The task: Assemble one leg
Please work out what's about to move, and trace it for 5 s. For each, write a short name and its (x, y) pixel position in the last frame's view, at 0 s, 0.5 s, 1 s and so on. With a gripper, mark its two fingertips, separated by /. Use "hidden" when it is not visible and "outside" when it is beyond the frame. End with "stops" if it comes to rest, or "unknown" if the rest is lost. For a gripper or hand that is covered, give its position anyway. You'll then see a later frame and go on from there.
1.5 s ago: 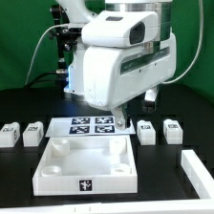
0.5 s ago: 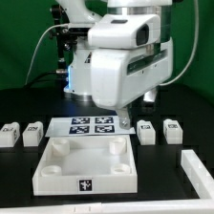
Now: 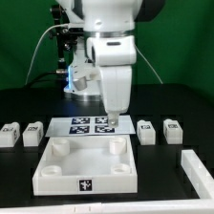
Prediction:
white square tabletop: (86, 165) (86, 165) (86, 165) (87, 164) (89, 165) (92, 167) (133, 175) (147, 181) stops
gripper: (114, 124)/(109, 112) (94, 138)/(92, 124) (90, 152)/(90, 137) (89, 145)/(89, 143) (89, 145)/(89, 143) (94, 145)/(94, 144) (126, 155)/(126, 153) (138, 160)/(137, 158) (138, 165)/(135, 154) (139, 168)/(134, 152) (138, 168)/(134, 152)

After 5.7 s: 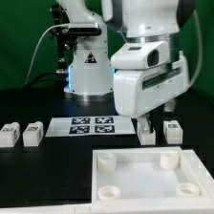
white tagged table leg: (173, 132) (173, 132) (173, 132) (173, 132) (173, 132) (173, 132) (173, 132) (174, 132) (176, 131) (173, 117) (171, 98)
gripper: (150, 133)/(167, 122) (161, 127)/(190, 119) (167, 124)/(198, 118) (166, 121)/(195, 117) (168, 125)/(198, 121) (166, 128)/(195, 125) (164, 132)/(193, 129) (172, 131)/(185, 130) (172, 131)/(185, 130) (168, 115)/(181, 111) (163, 89)/(178, 86)

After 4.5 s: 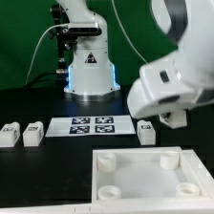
white tagged table leg: (173, 117) (171, 98) (162, 97) (151, 99) (163, 119) (179, 140) (191, 156) (189, 165) (189, 168) stops
gripper: (168, 115)/(181, 111) (163, 89)/(178, 86) (151, 86)/(169, 83) (138, 84)/(158, 83) (154, 99)/(174, 97) (170, 129)/(190, 126) (178, 143)/(197, 139) (177, 152)/(196, 148) (175, 156)/(194, 152) (170, 158)/(199, 153) (163, 160)/(205, 152)

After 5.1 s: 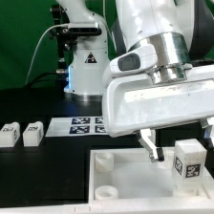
gripper: (163, 160)/(205, 152) (162, 158)/(204, 150) (171, 156)/outside (165, 159)/(208, 145) (167, 159)/(205, 148) (176, 156)/(196, 150) (176, 153)/(199, 153) (178, 150)/(196, 155) (190, 148)/(196, 157) (187, 143)/(204, 163) (178, 147)/outside

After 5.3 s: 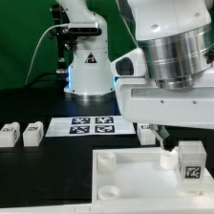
gripper: (172, 150)/outside (168, 164)/(210, 161) (179, 161)/(201, 164) (185, 157)/(196, 164) (188, 156)/(197, 166) (176, 155)/outside (165, 163)/(212, 161) (173, 163)/(209, 162) (179, 161)/(199, 166) (184, 159)/(191, 168) (178, 156)/(202, 172)

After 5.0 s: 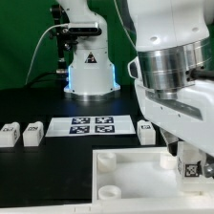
gripper: (178, 156)/(202, 172) (173, 158)/outside (166, 164)/outside (179, 162)/(202, 163) (182, 159)/(195, 168) (187, 158)/(192, 168) (176, 158)/(210, 171) (165, 164)/(212, 167) (166, 170)/(207, 166) (176, 167)/(198, 169) (179, 163)/(187, 172)

